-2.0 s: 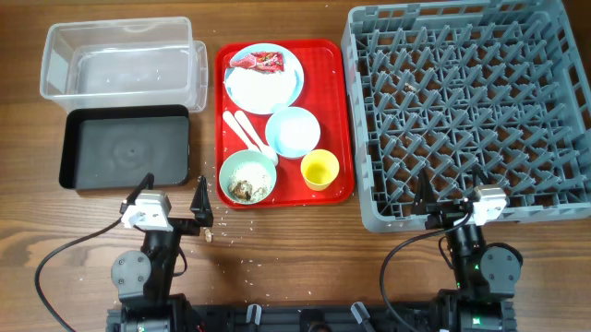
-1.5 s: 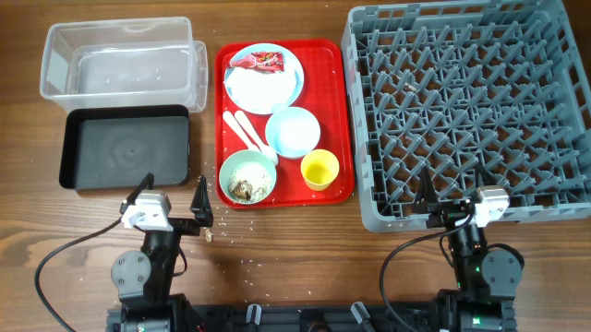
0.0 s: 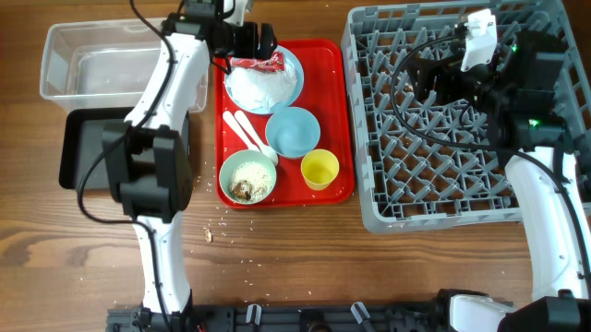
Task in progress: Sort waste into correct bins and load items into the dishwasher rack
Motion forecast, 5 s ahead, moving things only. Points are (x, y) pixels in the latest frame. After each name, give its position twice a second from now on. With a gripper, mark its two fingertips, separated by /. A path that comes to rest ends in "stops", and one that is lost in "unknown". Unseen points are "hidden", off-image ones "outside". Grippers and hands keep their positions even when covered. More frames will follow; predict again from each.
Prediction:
red wrapper: (259, 62) (263, 49) (221, 53) (148, 67) (114, 75) stops
white napkin: (261, 86) (263, 80) (232, 76) (179, 73) (159, 66) stops
yellow cup: (319, 170) (319, 170) (319, 170) (319, 170) (319, 169) (316, 169) (320, 155) (322, 90) (327, 61) (357, 64) (384, 83)
robot's left gripper: (240, 38)/(278, 42) (268, 69)/(269, 69) (206, 33)/(206, 33) (126, 52)/(157, 38) (281, 107)/(306, 113) (289, 143)/(314, 152) (302, 174)/(304, 175) (308, 86)/(308, 86) (311, 66)/(311, 66) (319, 72)/(322, 69) (267, 59)/(287, 57)
robot's right gripper: (406, 60)/(450, 45) (405, 63)/(449, 48) (405, 64)/(448, 51) (406, 61)/(449, 47) (405, 64)/(448, 52) (404, 68)/(447, 57) (404, 68)/(446, 58) (371, 69)/(400, 59) (327, 88)/(329, 60) (327, 77)/(329, 61) (391, 85)/(408, 88)

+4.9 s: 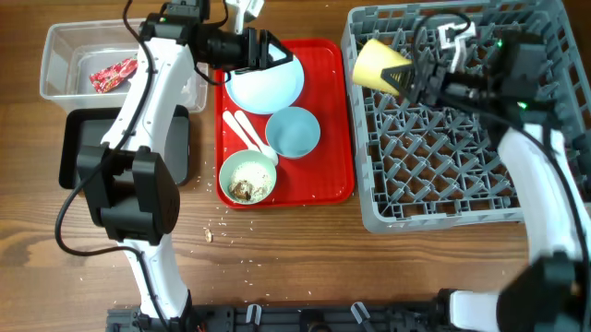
yellow cup: (380, 67) (399, 143) (402, 190) (394, 196) stops
green bowl: (248, 177) (248, 177) (248, 177) (248, 177) (248, 177) (240, 167) (191, 134) (135, 117) (137, 110) (154, 112) (223, 124)
rice and food scraps: (248, 183) (248, 183) (248, 183) (248, 183) (249, 182) (241, 172) (192, 141) (134, 145) (138, 153) stops
robot's left gripper: (278, 60)/(294, 57) (241, 57)/(267, 56) (239, 61)/(267, 60) (238, 100)/(263, 97) (269, 168)/(286, 168) (277, 176)/(278, 176) (208, 119)/(208, 119) (129, 113)/(129, 113) (123, 108)/(123, 108) (123, 108)/(123, 108) (234, 117)/(234, 117)
robot's right gripper: (385, 72)/(395, 73) (400, 176)/(428, 182) (386, 177)/(421, 182) (366, 77)/(404, 81) (374, 73)/(412, 77) (374, 75)/(412, 78) (374, 75)/(412, 78) (374, 75)/(412, 78) (374, 77)/(412, 79) (374, 78)/(412, 79) (374, 82)/(413, 83)

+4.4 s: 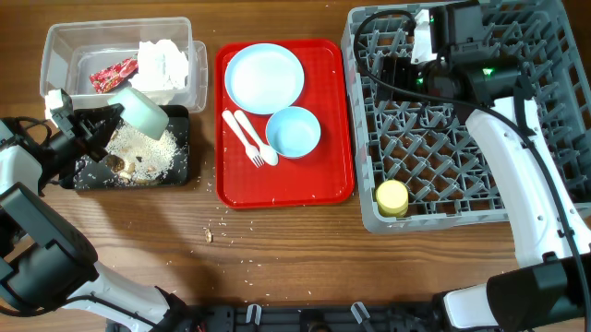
green bowl: (139, 113) (214, 111) (256, 179) stops
light blue bowl: (293, 132) (293, 132) (293, 132) (293, 132) (294, 132) (300, 132) hidden hidden (389, 36) (384, 53) (380, 69)
robot's left gripper: (122, 108)/(122, 108) (195, 102)/(195, 102) (278, 179)/(278, 179) (228, 124)/(257, 120) (195, 101)/(227, 91) (195, 101)/(227, 91) (190, 96)/(223, 86) (183, 91)/(218, 79) (180, 91)/(217, 79) (180, 91)/(216, 79) (156, 97)/(192, 81)
robot's right gripper: (374, 79)/(413, 80) (374, 80)/(413, 82) (374, 84)/(413, 85) (314, 83)/(347, 78) (312, 132)/(321, 130) (337, 99)/(337, 99) outside (418, 25)/(418, 25) (371, 43)/(388, 33) (313, 84)/(338, 69) (274, 168)/(291, 157)

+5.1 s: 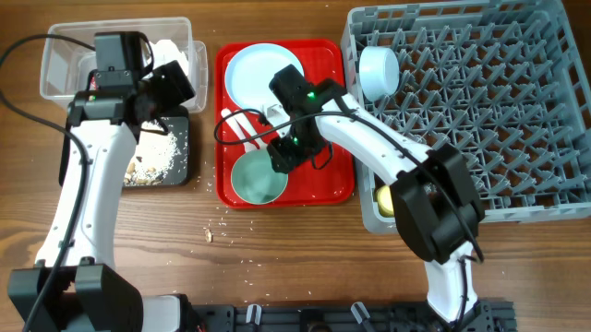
green bowl: (260, 177) (321, 136) (392, 88) (401, 90) (406, 96) (393, 113) (386, 121) stops
light blue plate: (264, 78) (264, 78) (264, 78) (264, 78) (264, 78) (264, 78) (264, 78) (264, 79) (264, 86) (321, 72) (436, 31)
white plastic spoon: (258, 138) (258, 138) (258, 138) (258, 138) (258, 138) (258, 138) (258, 138) (258, 138) (257, 143) (256, 150) (256, 150)
white plastic fork: (243, 138) (243, 138) (243, 138) (243, 138) (243, 138) (243, 138) (243, 138) (243, 138) (242, 151) (241, 171) (241, 171)
robot's left gripper: (151, 98)/(186, 80) (147, 103)/(183, 83) (145, 104)/(186, 82) (143, 93)/(184, 71) (143, 91)/(184, 68) (143, 93)/(184, 71) (144, 96)/(185, 73) (144, 100)/(185, 77) (128, 99)/(171, 76) (121, 100)/(164, 76) (120, 100)/(164, 76)
robot's right gripper: (275, 170)/(291, 160) (287, 168)/(287, 168) (423, 94)/(424, 94) (442, 100)/(442, 100) (421, 98)/(421, 98) (374, 131)/(403, 122) (284, 78)/(325, 72) (289, 98)/(311, 99) (296, 101)/(296, 102) (342, 27)/(342, 27) (493, 6)/(494, 6)

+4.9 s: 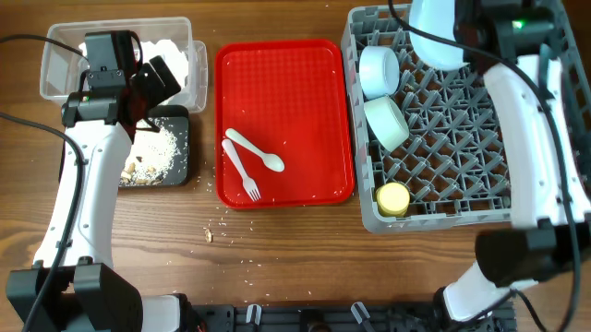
light blue plate: (438, 28) (431, 46) stops
white plastic spoon: (256, 150) (256, 150) (256, 150) (256, 150) (256, 150) (256, 148) (262, 132) (273, 127) (370, 120) (433, 136) (433, 156)
robot's right gripper: (502, 2)/(503, 2) (477, 19)/(483, 16) (424, 40)/(476, 23) (275, 107)/(300, 93) (269, 160)/(285, 142) (273, 163)/(282, 148) (284, 147)/(290, 139) (292, 144)/(299, 136) (344, 111)/(355, 105) (429, 152)/(443, 153) (419, 123)/(446, 125)

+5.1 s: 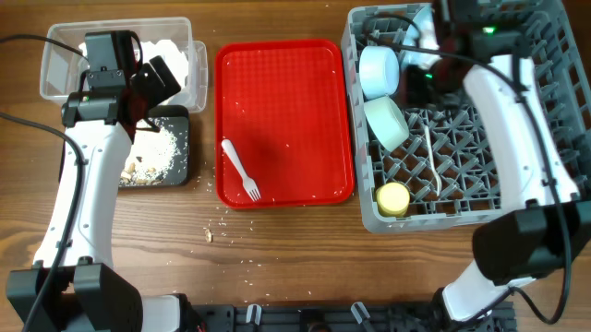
white plastic fork: (241, 171) (241, 171) (241, 171) (247, 166) (259, 154) (265, 141) (289, 123) (293, 145) stops
robot's right gripper: (396, 99)/(420, 100) (258, 161)/(274, 145) (241, 175)/(254, 149) (244, 193)/(251, 164) (278, 167)/(286, 153) (281, 161)/(284, 156) (325, 104)/(331, 99) (300, 94)/(318, 87) (280, 148)/(299, 148) (283, 154)/(300, 154) (289, 145)/(301, 147)

